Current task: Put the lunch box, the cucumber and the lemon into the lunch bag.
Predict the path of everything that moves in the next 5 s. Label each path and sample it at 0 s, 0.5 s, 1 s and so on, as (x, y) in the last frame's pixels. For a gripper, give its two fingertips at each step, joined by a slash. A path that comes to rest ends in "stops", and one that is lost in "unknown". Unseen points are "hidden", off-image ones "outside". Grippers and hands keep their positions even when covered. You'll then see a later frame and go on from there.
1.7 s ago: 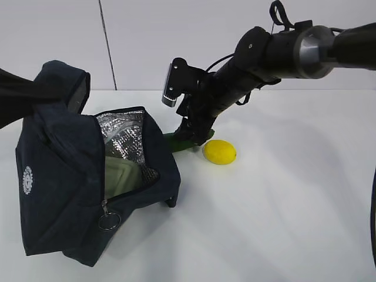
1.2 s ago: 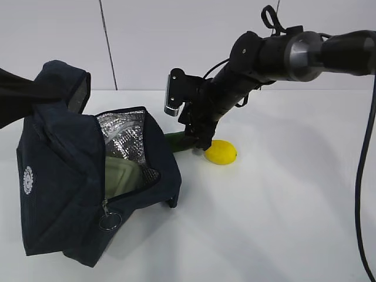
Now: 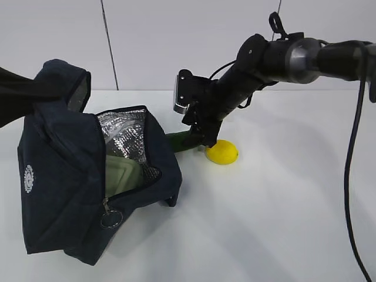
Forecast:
green cucumber: (178, 141) (178, 141) (178, 142) (179, 144) (179, 145) (179, 145) (179, 145) (179, 145) (179, 145) (179, 139) (181, 118)
robot's right gripper: (185, 146)/(184, 127) (185, 149)/(184, 130) (184, 152)/(183, 133) (184, 158)/(183, 139) (183, 155)/(183, 140) (183, 155)/(183, 140) (183, 154)/(183, 140) (183, 154)/(183, 141) (183, 154)/(183, 141) (181, 148)/(181, 136) (189, 127)/(189, 115)

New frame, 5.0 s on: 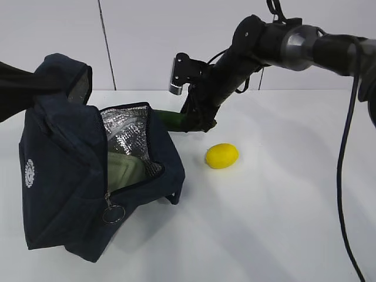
navy lunch bag: (93, 163) (92, 160) (85, 150) (83, 140) (79, 132) (75, 124) (76, 120) (84, 117) (81, 87) (88, 93) (91, 99)
pale green lunch box: (107, 174) (106, 171) (98, 162) (96, 153) (93, 146) (89, 139) (91, 135) (98, 134) (96, 108) (105, 115) (108, 120)
green cucumber: (179, 120) (201, 89) (196, 53) (173, 31) (156, 46) (139, 62) (111, 73) (109, 74) (107, 80) (113, 85) (119, 98)
robot's left gripper: (60, 87)/(60, 87) (60, 87)/(60, 87) (55, 82)/(55, 82) (52, 71)/(52, 71) (47, 61)/(47, 61) (45, 51)/(45, 51) (47, 47)/(47, 47) (50, 38)/(50, 38) outside outside outside
robot's right gripper: (186, 128)/(186, 116) (206, 100)/(212, 91) (195, 55)/(207, 52) (158, 35)/(173, 40) (131, 52)/(148, 55) (130, 66)/(148, 69) (101, 80)/(121, 81) (98, 81)/(118, 83) (93, 83)/(113, 84) (93, 85)/(112, 83) (99, 89)/(122, 82)

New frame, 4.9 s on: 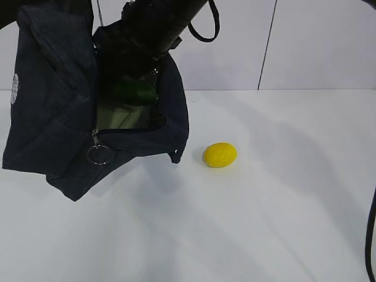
navy lunch bag: (91, 96) (89, 111) (86, 126) (89, 151) (88, 157) (95, 162) stops
pale green lunch box: (109, 118) (105, 130) (100, 142) (106, 165) (103, 169) (110, 172) stops
green cucumber: (120, 90) (113, 123) (106, 156) (109, 183) (106, 190) (113, 193) (116, 193) stops
yellow lemon: (220, 155) (220, 155) (220, 155) (220, 155) (220, 155) (221, 156) (222, 156) (222, 156) (222, 158) (223, 162) (212, 136)
robot's left gripper: outside (49, 14)/(49, 14) (54, 43)/(54, 43) (59, 73)/(59, 73) (59, 79)/(59, 79) (68, 89)/(68, 89) stops
robot's right gripper: (97, 88)/(120, 82) (116, 89)/(139, 77) (162, 59)/(183, 42) (200, 104)/(219, 86) (227, 109)/(242, 90) (242, 126)/(248, 104) (237, 140)/(238, 119) (226, 157)/(224, 137) (223, 166)/(219, 147) (223, 169)/(220, 155) (212, 142)/(217, 130)

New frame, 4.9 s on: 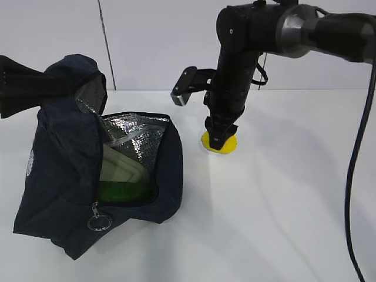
navy lunch bag: (98, 163) (96, 160) (96, 159) (95, 152) (101, 157) (99, 157) (96, 156) (97, 156) (97, 155) (97, 155) (100, 155)
pale green lunch box: (113, 172) (110, 171) (109, 170) (108, 163) (112, 167) (110, 167) (109, 166) (109, 166) stops
green cucumber: (116, 192) (113, 189) (112, 187) (110, 180) (117, 186) (115, 186) (113, 186) (113, 185) (113, 185) (114, 185) (116, 185)
yellow lemon: (219, 142) (178, 109) (142, 90) (121, 110) (122, 130) (130, 137) (138, 145) (142, 146) (141, 146) (143, 146) (148, 147)
robot's left gripper: (68, 88)/(68, 88) (66, 88)/(66, 88) (66, 88)/(66, 88) (66, 79)/(66, 79) stops
robot's right gripper: (216, 148)/(219, 135) (176, 113)/(189, 106) (130, 90)/(146, 90) (111, 109)/(128, 106) (107, 131)/(127, 125) (112, 132)/(133, 125) (164, 104)/(185, 94) (145, 103)/(169, 100) (155, 126)/(178, 121) (156, 136)/(175, 133) (164, 141)/(167, 140)

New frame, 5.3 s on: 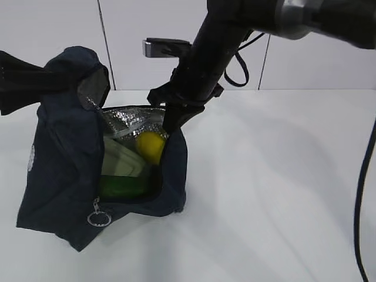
navy lunch bag: (102, 155) (122, 153) (142, 152) (162, 154) (179, 165) (181, 179) (183, 180) (184, 180) (183, 179) (182, 177) (183, 175)
pale green lunch box: (112, 164) (128, 168) (143, 172) (160, 176) (176, 183) (179, 195) (180, 194) (181, 193) (180, 192) (179, 192) (179, 189)
green cucumber: (118, 186) (134, 192) (151, 198) (167, 205) (179, 215) (182, 225) (185, 223) (187, 222) (186, 220) (185, 217) (185, 215)
yellow lemon: (152, 147) (164, 151) (176, 155) (188, 160) (197, 173) (201, 187) (203, 187) (205, 187) (203, 186) (202, 185) (201, 182)
robot's left gripper: (69, 84)/(69, 84) (77, 110)/(77, 110) (122, 131)/(122, 131) (135, 122)/(135, 122) (152, 151)/(152, 151) (148, 169)/(148, 169) (148, 164)/(148, 164) (145, 159)/(145, 159) (143, 156)/(143, 156) (142, 153)/(146, 149) (138, 149)/(152, 129)
robot's right gripper: (166, 132)/(167, 131) (156, 95)/(156, 95) (171, 74)/(171, 74) (191, 99)/(192, 99) (205, 96)/(205, 96) (209, 119)/(209, 119) (201, 129)/(202, 128) (190, 130)/(191, 130) (186, 129)/(195, 124) (170, 100)/(191, 90) (179, 89)/(201, 78)

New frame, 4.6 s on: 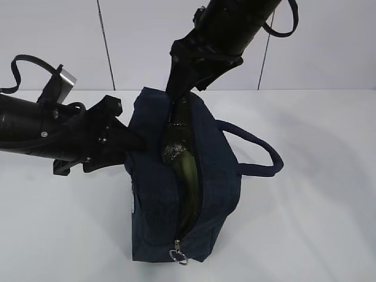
navy lunch bag: (183, 177) (183, 175) (181, 175) (179, 174) (179, 174) (179, 174) (179, 173) (181, 172) (184, 171) (186, 170) (187, 169)
pale green lunch box: (180, 191) (179, 189) (179, 188) (177, 187) (177, 187) (177, 187) (177, 187) (180, 185) (183, 183) (185, 182) (186, 181)
green cucumber: (185, 217) (185, 214) (184, 213) (183, 212) (183, 212) (183, 212) (183, 209) (186, 202) (190, 195) (193, 191) (196, 189)
yellow lemon: (202, 184) (201, 182) (200, 181) (199, 180) (199, 180) (199, 180) (199, 179) (205, 174) (211, 169) (216, 166) (219, 163)
robot's left gripper: (142, 154)/(151, 145) (134, 139)/(148, 120) (114, 124)/(129, 112) (121, 140)/(139, 136) (133, 164)/(151, 161) (140, 164)/(158, 157) (153, 160)/(158, 158) (160, 154)/(160, 154) (162, 155)/(163, 155) (165, 156)/(165, 155) (167, 152)/(168, 151)
robot's right gripper: (171, 100)/(192, 89) (182, 85)/(204, 74) (203, 84)/(227, 71) (218, 142)/(243, 127) (208, 225)/(229, 204) (212, 254)/(231, 229) outside/(239, 254) (198, 257)/(211, 228) outside/(201, 262) (187, 278)/(194, 245) (191, 279)/(199, 248)

